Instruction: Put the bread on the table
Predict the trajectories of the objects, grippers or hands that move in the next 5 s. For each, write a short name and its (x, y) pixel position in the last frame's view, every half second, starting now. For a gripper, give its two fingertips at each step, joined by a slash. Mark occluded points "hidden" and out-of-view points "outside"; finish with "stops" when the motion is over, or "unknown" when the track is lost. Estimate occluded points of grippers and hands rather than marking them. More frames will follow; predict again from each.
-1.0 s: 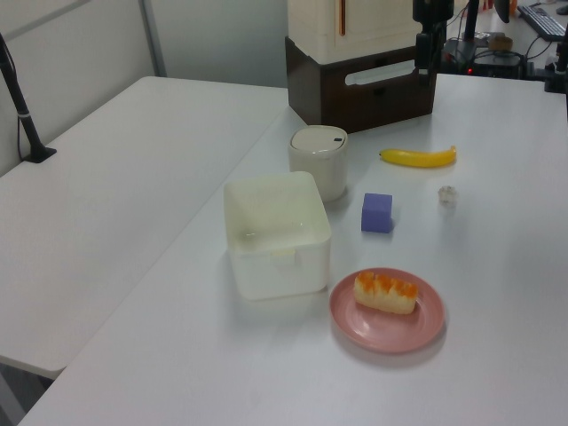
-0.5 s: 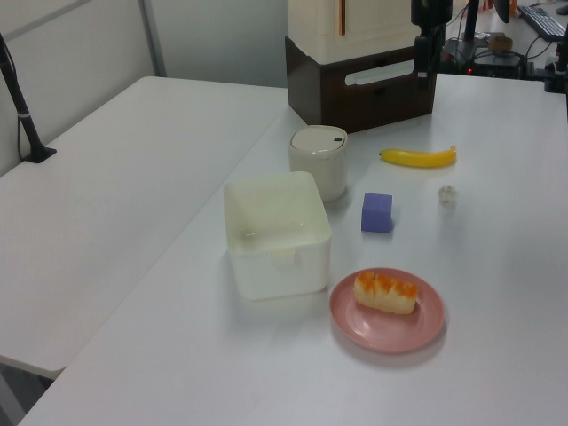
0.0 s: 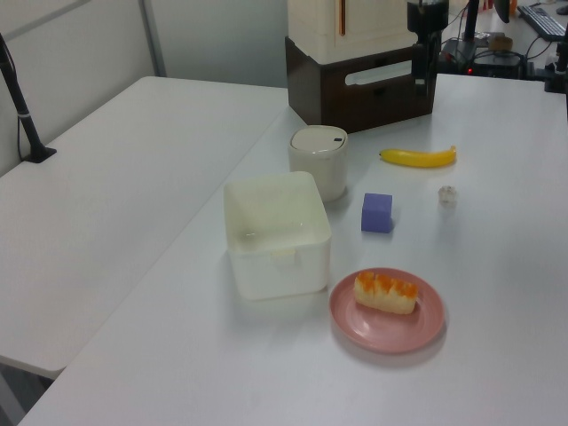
bread with orange crust: (385, 293) (385, 293) (385, 293) (385, 293) (385, 293) (385, 293) (385, 293) (385, 293) (378, 294) (407, 208) (431, 203)
gripper: (432, 78)/(422, 95) (427, 94)/(419, 112) (411, 118)/(403, 137) (404, 133)/(396, 153) (392, 133)/(385, 152) (389, 143)/(382, 163) (392, 208)/(386, 236) (388, 275)/(380, 308) (378, 288)/(373, 308) (408, 207)/(408, 211) (411, 166)/(409, 190)

